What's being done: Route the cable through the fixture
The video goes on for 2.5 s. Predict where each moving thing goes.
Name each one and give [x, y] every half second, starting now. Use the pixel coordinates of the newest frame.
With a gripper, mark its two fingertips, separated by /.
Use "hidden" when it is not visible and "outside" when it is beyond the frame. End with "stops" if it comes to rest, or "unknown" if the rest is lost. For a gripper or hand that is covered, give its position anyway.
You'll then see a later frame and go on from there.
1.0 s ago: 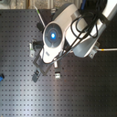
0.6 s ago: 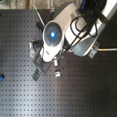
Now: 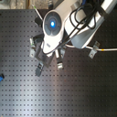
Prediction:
white cable with colored markers: [64, 44] [65, 45] [66, 45] [67, 49] [66, 49] [66, 49]
robot's right gripper: [56, 39]/[56, 38] [56, 41]/[57, 40] [57, 43]/[58, 42] [59, 46]/[60, 45] [57, 44]/[58, 43] [57, 44]/[57, 43]

